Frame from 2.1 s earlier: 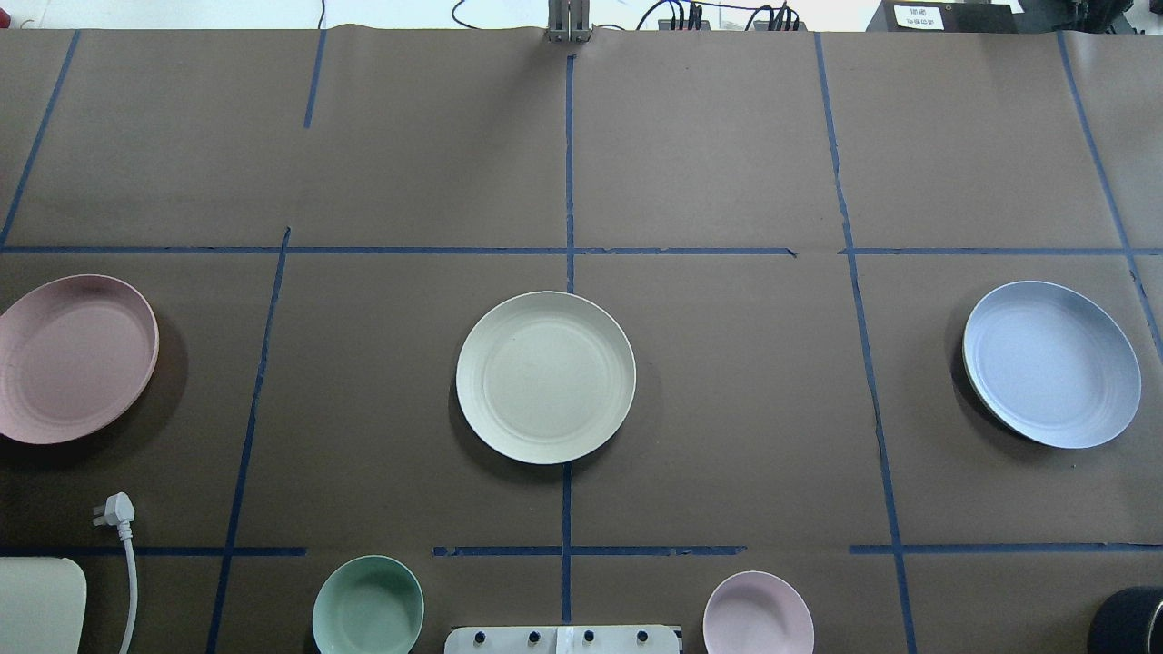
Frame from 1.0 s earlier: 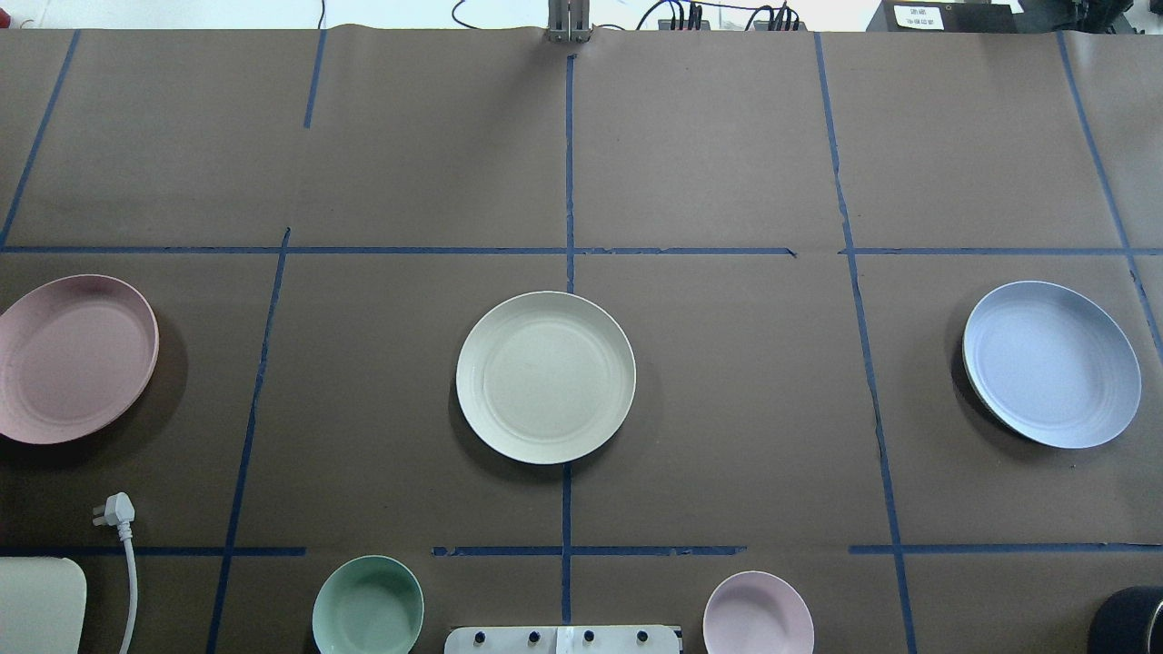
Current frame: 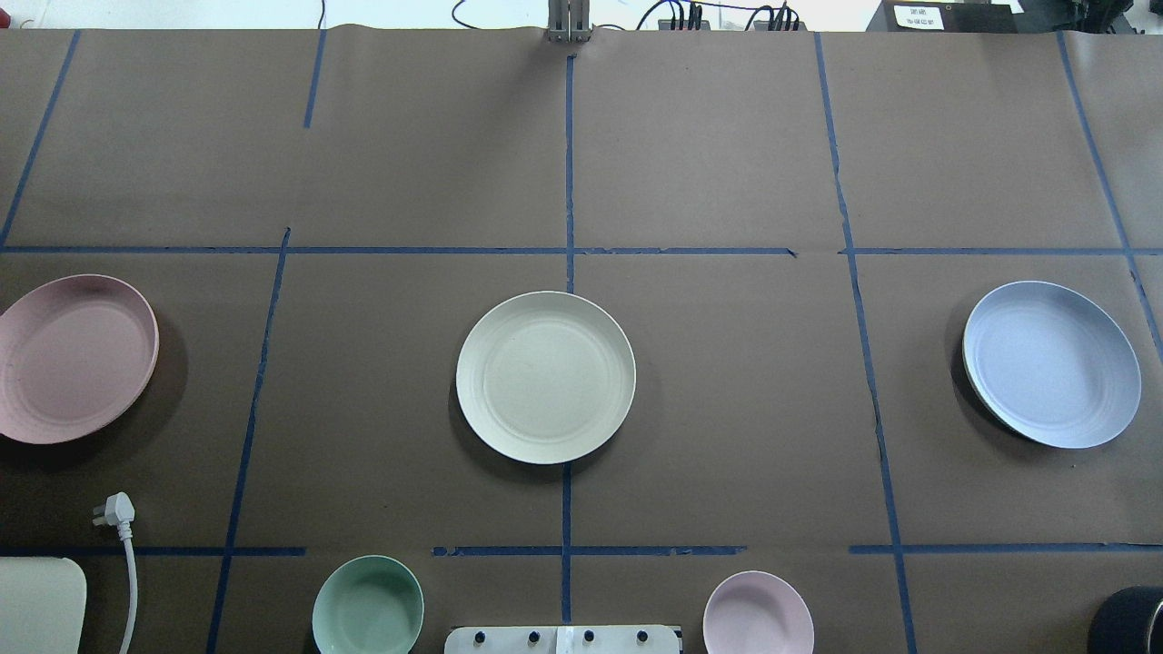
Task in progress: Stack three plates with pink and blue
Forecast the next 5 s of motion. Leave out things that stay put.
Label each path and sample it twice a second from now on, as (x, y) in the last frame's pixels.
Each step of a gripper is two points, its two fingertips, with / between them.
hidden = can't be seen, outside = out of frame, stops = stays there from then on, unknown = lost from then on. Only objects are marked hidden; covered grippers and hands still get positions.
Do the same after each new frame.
pink plate: (73, 360) (73, 360) (73, 360) (75, 360) (78, 361) (73, 351) (95, 281) (218, 243) (389, 280) (490, 332) (542, 366)
robot's left gripper: outside outside outside outside/(7, 355) outside outside outside (140, 260)/(143, 258) (311, 305)/(314, 304) (422, 362)/(425, 361) (454, 394)/(457, 393)

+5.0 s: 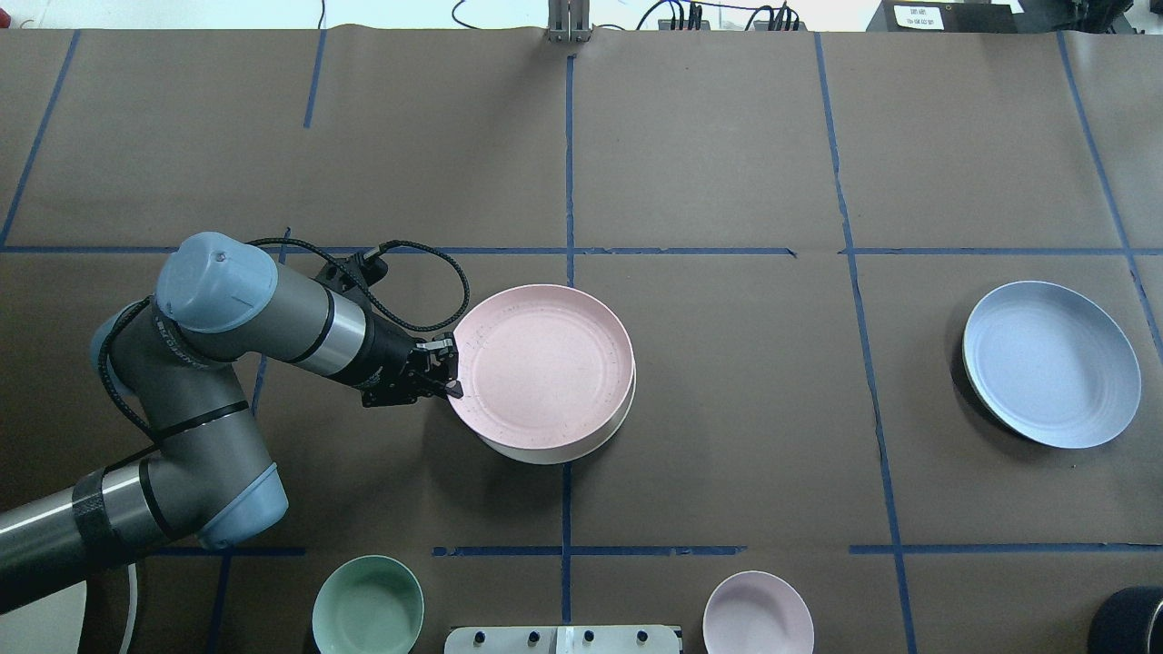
blue plate: (1052, 363) (1052, 363) (1052, 363) (1052, 363) (1052, 363) (1052, 363) (1046, 366) (1032, 321) (937, 232) (781, 217) (617, 308)
robot's left gripper: (453, 393)/(456, 392) (439, 400)/(474, 381) (388, 389)/(452, 354) (338, 384)/(410, 352) (322, 382)/(395, 349) (321, 380)/(394, 347) (314, 377)/(387, 344) (245, 357)/(319, 334) (95, 324)/(174, 323) outside/(38, 292) outside/(3, 283)
robot's right gripper: outside outside outside (1147, 334)/outside (1109, 359)/outside (1106, 362)/(1147, 361) (1116, 360)/(1120, 360) (1114, 322)/(1117, 323) (1027, 227)/(1029, 228) (858, 229)/(861, 231) (699, 317)/(702, 318)

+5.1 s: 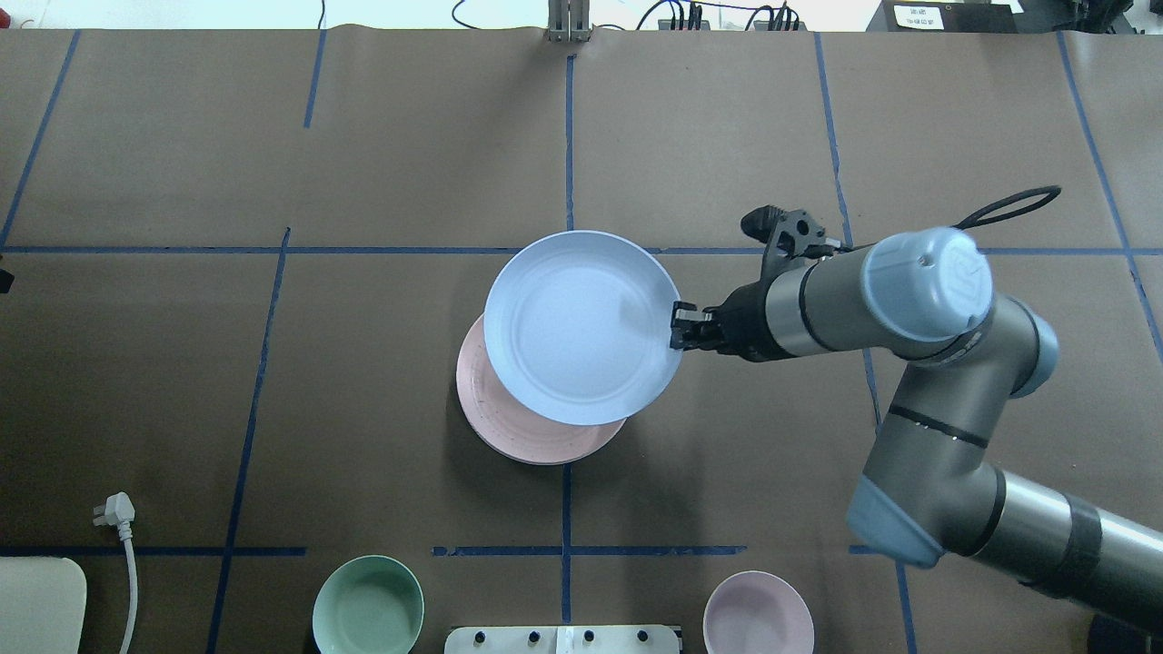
blue plate: (583, 327) (542, 365) (545, 374) stops
robot's left gripper: outside/(1, 283) outside outside outside outside outside outside outside stops
robot's right gripper: (678, 336)/(681, 337) (630, 374)/(634, 375) (629, 376)/(634, 377) (616, 356)/(671, 368) (711, 284)/(780, 288) (930, 222)/(997, 208) (1132, 226)/outside outside outside outside outside

